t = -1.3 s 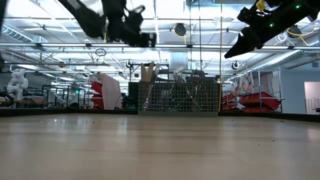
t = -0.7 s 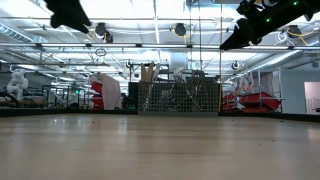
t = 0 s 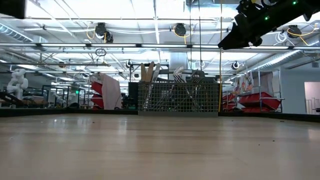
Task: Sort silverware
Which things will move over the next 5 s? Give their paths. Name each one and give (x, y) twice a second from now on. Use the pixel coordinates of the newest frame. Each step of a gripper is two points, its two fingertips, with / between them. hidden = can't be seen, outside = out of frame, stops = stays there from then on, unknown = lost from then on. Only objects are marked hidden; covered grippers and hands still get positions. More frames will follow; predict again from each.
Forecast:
metal spoon: hidden hidden hidden hidden (24, 93) (106, 42) (151, 33) (188, 56) (189, 68) (190, 80) (191, 89)
robot's left gripper: outside outside outside outside (43, 92)/(43, 92) (118, 39)/(118, 39) (164, 21)/(164, 21) (188, 41)/(188, 41) (185, 53)/(185, 53) (190, 56)/(190, 56) (192, 68)/(193, 68)
robot's right gripper: (218, 46)/(223, 48) (218, 45)/(222, 48) (217, 45)/(222, 48) (217, 44)/(221, 48) (217, 44)/(221, 48) (224, 52)/(230, 53) stops

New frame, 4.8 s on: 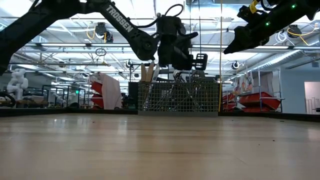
robot's left gripper: (190, 63)/(190, 63) (194, 67)/(199, 67) (184, 20)/(189, 17) outside outside (90, 14)/(88, 11) (87, 22)/(85, 19) (89, 25)/(87, 22) stops
robot's right gripper: (224, 53)/(230, 52) (223, 51)/(228, 51) (235, 25)/(238, 28) (267, 5)/(267, 13) (259, 19)/(257, 29) (248, 30)/(245, 41) (250, 34)/(245, 43) (248, 44)/(244, 52) stops

